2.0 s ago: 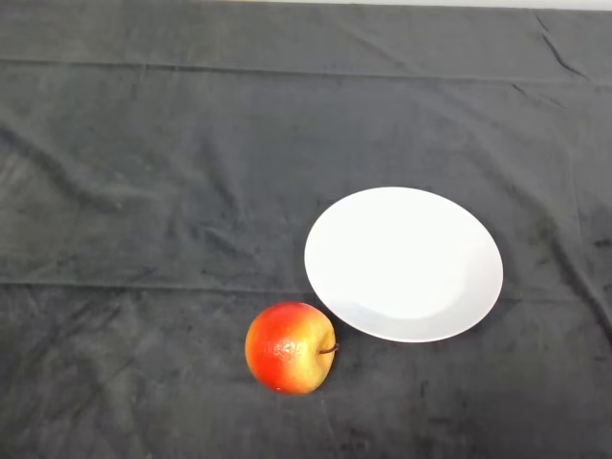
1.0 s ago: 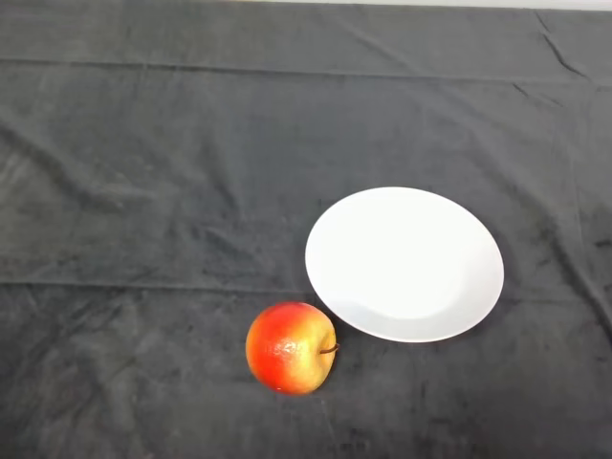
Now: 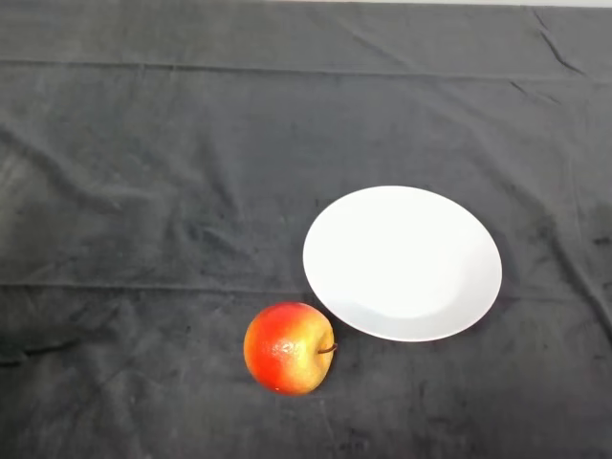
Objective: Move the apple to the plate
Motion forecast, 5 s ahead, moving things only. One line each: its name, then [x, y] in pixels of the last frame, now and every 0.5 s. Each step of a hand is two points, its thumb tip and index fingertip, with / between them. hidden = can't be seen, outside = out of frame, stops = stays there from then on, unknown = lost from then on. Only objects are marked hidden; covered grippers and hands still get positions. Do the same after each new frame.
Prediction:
red and yellow apple: [291, 348] [291, 348] [291, 348] [291, 348] [291, 348] [293, 340] [301, 330] [292, 308] [294, 265] [354, 246] [390, 250]
black robot hand: [76, 341]/[0, 134] [130, 366]/[19, 151] [182, 386]/[89, 169] [213, 406]/[138, 189] [248, 416]/[189, 197] [298, 401]/[251, 188] [323, 395]/[289, 201] [328, 359]/[331, 256] [337, 317]/[331, 211] [390, 297]/[391, 193] [424, 302]/[432, 201]

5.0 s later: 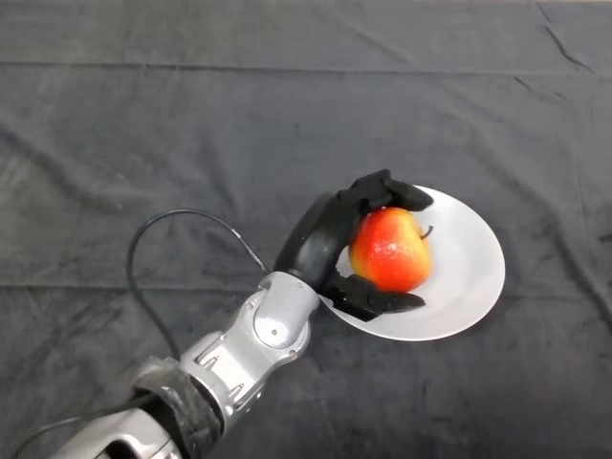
red and yellow apple: [390, 250] [394, 260] [384, 228] [354, 210] [380, 245] [371, 222] [370, 202] [366, 214] [388, 235] [373, 241] [387, 229]
black robot hand: [424, 302]/[432, 201] [425, 313]/[437, 213] [390, 309]/[374, 129] [283, 208]/[207, 0] [104, 202]/[0, 0] outside outside outside outside outside outside

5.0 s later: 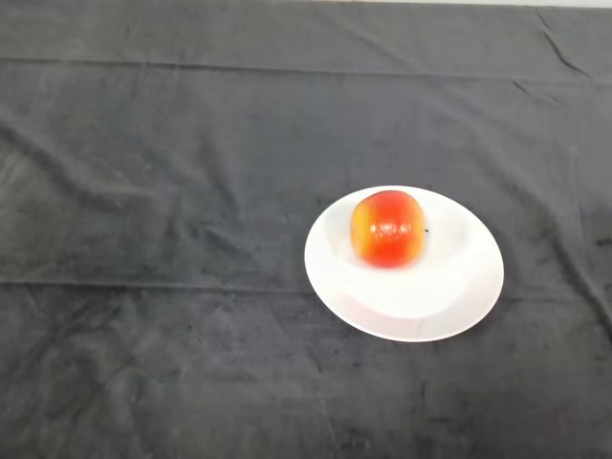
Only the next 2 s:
red and yellow apple: [387, 229] [385, 246] [382, 227] [385, 245] [385, 232]

